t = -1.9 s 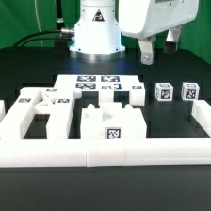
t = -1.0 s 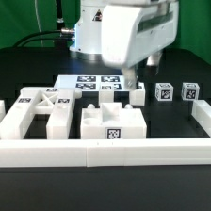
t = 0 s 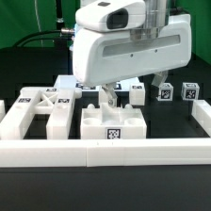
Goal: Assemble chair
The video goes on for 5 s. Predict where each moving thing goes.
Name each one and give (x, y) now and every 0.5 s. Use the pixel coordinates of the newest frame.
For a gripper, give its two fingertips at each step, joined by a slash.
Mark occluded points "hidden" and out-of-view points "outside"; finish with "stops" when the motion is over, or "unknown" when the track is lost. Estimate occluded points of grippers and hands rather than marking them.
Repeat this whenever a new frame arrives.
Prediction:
white chair seat: (113, 123) (113, 123) (113, 123) (112, 123) (113, 124) (122, 125) (140, 126) (169, 128) (175, 128) stops
gripper: (119, 105)/(150, 96) (120, 105)/(157, 99) (117, 118)/(156, 114) (115, 127)/(154, 123) (132, 126)/(138, 125) (134, 125)/(136, 125) (163, 128)/(165, 128) (191, 131)/(193, 131) (199, 131)/(201, 130) (180, 129)/(200, 126) (153, 97)/(192, 92)

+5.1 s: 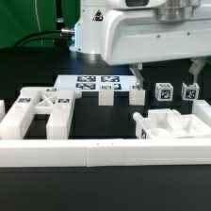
white chair leg: (137, 94) (137, 94) (137, 94) (137, 94) (137, 94) (137, 94) hidden hidden hidden hidden (142, 80)
gripper: (148, 90)/(187, 86) (140, 87)/(176, 83) (122, 87)/(157, 85) (124, 86)/(158, 83) (122, 93)/(154, 91) (120, 91)/(152, 89) (121, 94)/(152, 92) (123, 95)/(150, 94) (131, 94)/(145, 93) (131, 76)/(146, 74) (133, 80)/(149, 78)

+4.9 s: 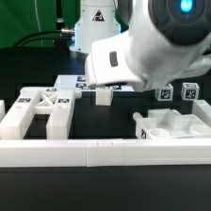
white chair leg: (141, 81) (146, 75) (152, 72) (159, 73) (177, 83) (196, 91) (200, 94) (203, 101) (207, 105) (205, 107) (205, 107)
gripper: (132, 81)/(147, 80) (137, 77)/(154, 74) (141, 73)/(159, 71) (149, 68)/(168, 66) (166, 75)/(185, 73) (187, 82)/(205, 80) (190, 85)/(207, 83) (195, 91)/outside (199, 95)/outside (198, 99)/outside (189, 98)/outside

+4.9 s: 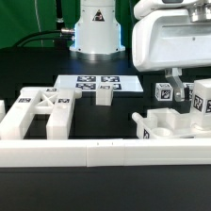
white chair seat: (176, 127) (176, 127) (176, 127) (176, 127) (176, 127) (176, 127) (181, 126) (183, 126) stops
white chair leg: (205, 107) (205, 107) (205, 107) (205, 107) (205, 107) (205, 107) (208, 107) (209, 107) stops
gripper: (193, 99)/outside (185, 86)/outside (183, 83)/outside (190, 89)/outside (188, 95)/outside (199, 93)/outside (201, 92)/outside (204, 90)/outside (208, 89)/outside (196, 87)/outside (195, 91)/outside

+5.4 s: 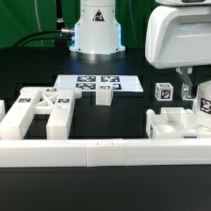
gripper: (196, 95)/outside (200, 96)/outside (208, 94)/outside (204, 94)/outside (205, 92)/outside (207, 92)/outside (198, 89)/outside (197, 92)/outside (197, 96)/outside (197, 98)/outside (206, 97)/outside

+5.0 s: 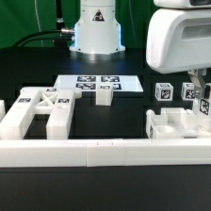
gripper: (206, 97)/outside (204, 95)/outside (206, 94)/outside (209, 93)/outside (199, 92)/outside (194, 93)/outside (192, 96)/outside (196, 99)/outside (205, 98)/outside (203, 96)/outside (203, 95)/outside

